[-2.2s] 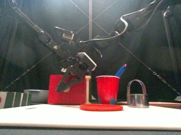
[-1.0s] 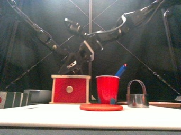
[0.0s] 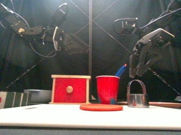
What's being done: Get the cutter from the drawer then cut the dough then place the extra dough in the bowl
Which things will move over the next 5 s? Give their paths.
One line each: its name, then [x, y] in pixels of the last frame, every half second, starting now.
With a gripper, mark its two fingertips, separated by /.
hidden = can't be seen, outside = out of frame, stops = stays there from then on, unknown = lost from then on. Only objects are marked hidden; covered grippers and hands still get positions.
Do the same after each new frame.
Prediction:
round metal cutter with handle: [137, 95] [137, 95] [126, 92] [114, 89] [103, 87] [101, 89] [101, 90] stops
left gripper: [89, 47]/[88, 52] [84, 50]/[82, 57] [83, 53]/[81, 59] [82, 55]/[79, 61] [80, 58]/[78, 64] [80, 59]/[77, 65] [80, 59]/[77, 66] [85, 55]/[83, 62] [94, 58]/[89, 67] [103, 70]/[94, 79] [103, 74]/[94, 82]
right gripper: [139, 76]/[132, 78] [136, 85]/[132, 84] [124, 81]/[120, 80] [112, 77]/[109, 76] [100, 75]/[98, 73] [99, 76]/[96, 75] [98, 78]/[95, 76] [99, 66]/[96, 64] [104, 65]/[101, 62] [108, 78]/[105, 75] [104, 80]/[101, 77]

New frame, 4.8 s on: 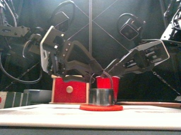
round metal cutter with handle: [101, 91] [101, 91] [101, 91] [101, 92] [102, 94] [102, 94] [99, 93] [96, 92] stops
flat orange-red dough: [101, 107] [101, 107] [101, 107] [101, 108] [101, 109] [101, 109] [98, 109] [95, 108] stops
left gripper: [103, 72]/[93, 81] [104, 76]/[94, 83] [100, 83]/[96, 87] [99, 88]/[96, 90] [100, 92]/[97, 93] [101, 92]/[98, 93] [102, 89]/[98, 91] [104, 85]/[98, 89] [98, 85]/[93, 89] [88, 87]/[84, 90] [78, 90]/[76, 92]
right gripper: [104, 78]/[102, 75] [104, 83]/[101, 79] [105, 86]/[103, 83] [105, 88]/[102, 85] [105, 93]/[103, 91] [105, 93]/[102, 91] [102, 93]/[100, 91] [100, 92]/[97, 90] [98, 90]/[95, 89] [96, 88]/[93, 86] [95, 86]/[92, 83]

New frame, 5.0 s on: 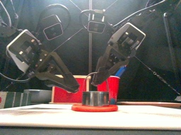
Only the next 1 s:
left gripper: [78, 90]/[76, 92] [80, 97]/[77, 99] [81, 104]/[79, 105]
right gripper: [95, 86]/[92, 83] [95, 84]/[92, 81] [95, 82]/[92, 79]

